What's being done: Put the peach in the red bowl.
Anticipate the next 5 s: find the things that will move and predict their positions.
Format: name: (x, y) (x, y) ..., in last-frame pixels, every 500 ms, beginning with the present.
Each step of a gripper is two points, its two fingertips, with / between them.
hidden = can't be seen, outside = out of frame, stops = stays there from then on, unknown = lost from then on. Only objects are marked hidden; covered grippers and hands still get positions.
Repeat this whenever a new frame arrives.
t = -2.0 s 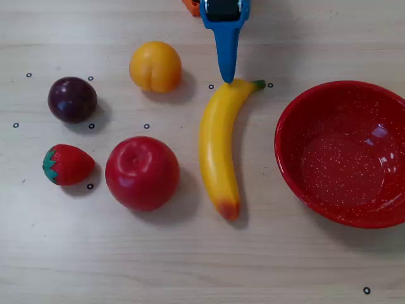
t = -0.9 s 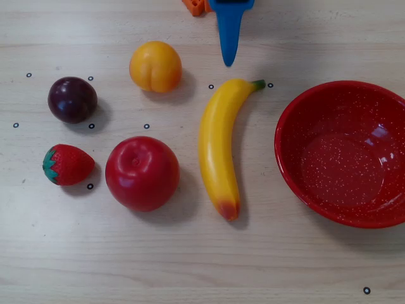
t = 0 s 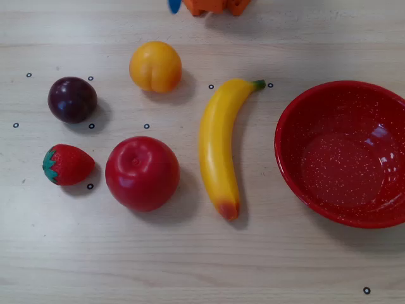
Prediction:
blue robot gripper: (174, 13)/(175, 11) (163, 34)/(163, 30) (173, 50)/(168, 25) (144, 80)/(151, 29) (149, 89)/(153, 33) (151, 99)/(154, 38) (153, 109)/(155, 43) (154, 113)/(156, 45) (154, 111)/(155, 45) (154, 108)/(155, 45) (151, 103)/(155, 46)

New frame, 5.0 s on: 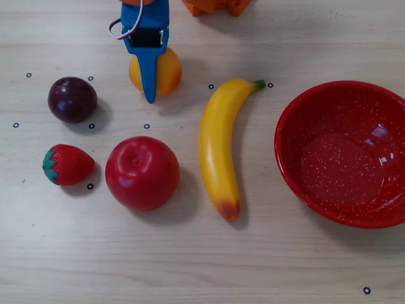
yellow-orange peach: (156, 70) (156, 69) (135, 41) (165, 49) (330, 93) (346, 125) (360, 157) (370, 176) (372, 181) stops
blue robot gripper: (151, 103)/(155, 46) (151, 101)/(155, 46) (125, 78)/(135, 20) (154, 86)/(165, 24) (350, 131)/(297, 68) (369, 161)/(319, 109) (391, 177)/(332, 127) (337, 111)/(309, 89) (251, 52)/(250, 50) (227, 80)/(227, 77) (224, 84)/(224, 80)

